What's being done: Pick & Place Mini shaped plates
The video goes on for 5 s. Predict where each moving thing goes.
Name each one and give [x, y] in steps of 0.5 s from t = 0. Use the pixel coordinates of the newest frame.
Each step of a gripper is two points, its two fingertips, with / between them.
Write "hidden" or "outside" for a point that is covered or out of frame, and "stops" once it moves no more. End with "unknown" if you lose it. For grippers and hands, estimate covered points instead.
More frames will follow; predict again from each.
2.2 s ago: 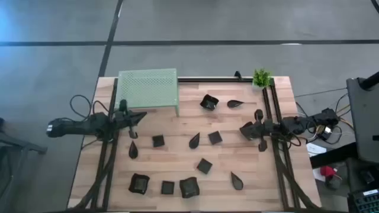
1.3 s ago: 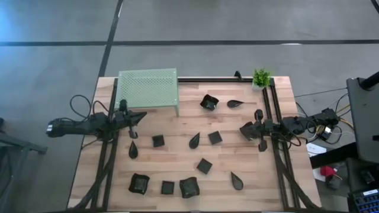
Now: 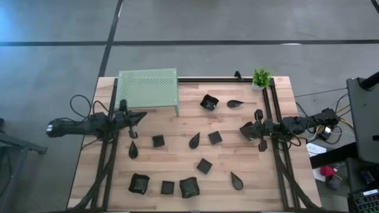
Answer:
robot's left gripper: [148, 114]/[148, 114] [148, 114]/[148, 114] [148, 114]/[148, 114] [148, 114]/[148, 114] [148, 114]/[148, 114] [149, 117]/[149, 117] [154, 122]/[154, 122] [154, 132]/[154, 132] [155, 135]/[155, 135] stops
robot's right gripper: [241, 130]/[241, 130] [246, 125]/[246, 125] [249, 123]/[249, 123] [247, 121]/[247, 121] [237, 124]/[237, 124] [233, 123]/[233, 123] stops

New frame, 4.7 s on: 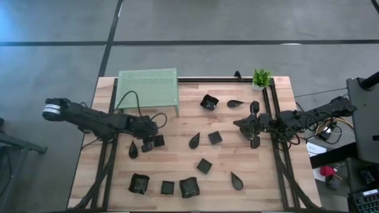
small black square dish: [158, 141] [158, 141] [158, 141] [159, 141] [160, 142] [162, 140] [164, 126] [150, 106] [136, 85] [132, 80] [131, 80]
robot's left gripper: [155, 135]/[155, 139] [157, 133]/[157, 137] [156, 135]/[157, 139] [155, 137]/[156, 140] [155, 140]/[155, 140] [159, 138]/[159, 138] [162, 119]/[162, 119] [147, 92]/[147, 92] [129, 84]/[129, 84] [126, 81]/[126, 81] [125, 82]/[125, 82]

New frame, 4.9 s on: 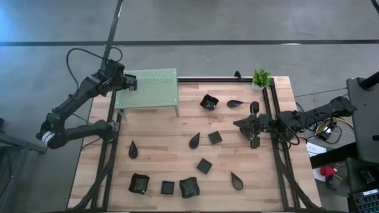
robot's left gripper: [125, 82]/[125, 82] [124, 82]/[124, 82] [122, 82]/[125, 82] [121, 78]/[123, 79] [128, 89]/[128, 89] [139, 116]/[139, 116] [134, 141]/[134, 141] [131, 146]/[131, 146] [131, 145]/[131, 146] [130, 143]/[132, 146] [130, 140]/[132, 143]

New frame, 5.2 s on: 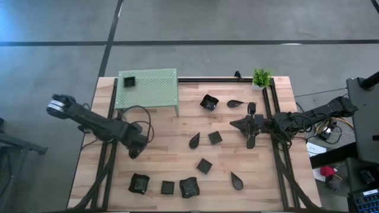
black teardrop dish: [133, 150] [133, 150] [133, 150] [133, 151] [132, 150] [133, 150] [138, 129] [142, 113] [146, 99] [147, 93] [147, 92]
robot's left gripper: [129, 140]/[132, 143] [129, 141]/[132, 143] [130, 143]/[133, 145] [130, 145]/[133, 146] [131, 145]/[133, 147] [134, 146]/[134, 146] [141, 140]/[141, 140] [147, 122]/[147, 122] [147, 97]/[147, 97] [145, 87]/[145, 87] [146, 86]/[146, 86]

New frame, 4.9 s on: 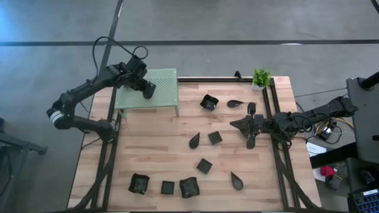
robot's left gripper: [146, 86]/[146, 86] [146, 87]/[146, 87] [146, 87]/[146, 87] [143, 82]/[146, 84] [145, 86]/[148, 89] [149, 113]/[150, 116] [152, 132]/[153, 136] [153, 136]/[154, 141] stops
robot's right gripper: [229, 123]/[229, 123] [229, 123]/[229, 123] [229, 123]/[229, 123] [230, 123]/[230, 123] [230, 112]/[230, 112] [225, 104]/[225, 104] [218, 104]/[218, 104] [216, 101]/[216, 101] [211, 98]/[213, 96] [214, 98]/[217, 96] [214, 100]/[216, 98]

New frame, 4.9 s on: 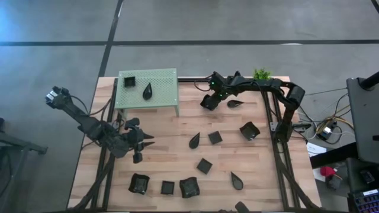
black wavy square bowl: [209, 102] [209, 102] [208, 101] [201, 90] [191, 81] [177, 78] [169, 79] stops
robot's left gripper: [154, 138]/[154, 142] [154, 138]/[154, 142] [154, 138]/[154, 142] [154, 138]/[154, 142] [154, 138]/[155, 142] [154, 138]/[155, 142] [154, 138]/[155, 142] [154, 138]/[155, 142] [154, 138]/[155, 142] [154, 138]/[155, 142] [153, 148]/[152, 152]
robot's right gripper: [214, 100]/[216, 98] [212, 99]/[215, 97] [214, 100]/[214, 100] [211, 89]/[211, 89] [198, 80]/[198, 80] [182, 75]/[182, 75] [175, 76]/[175, 76] [176, 77]/[176, 77] [175, 78]/[176, 77] [178, 75]/[179, 74] [187, 79]/[187, 79]

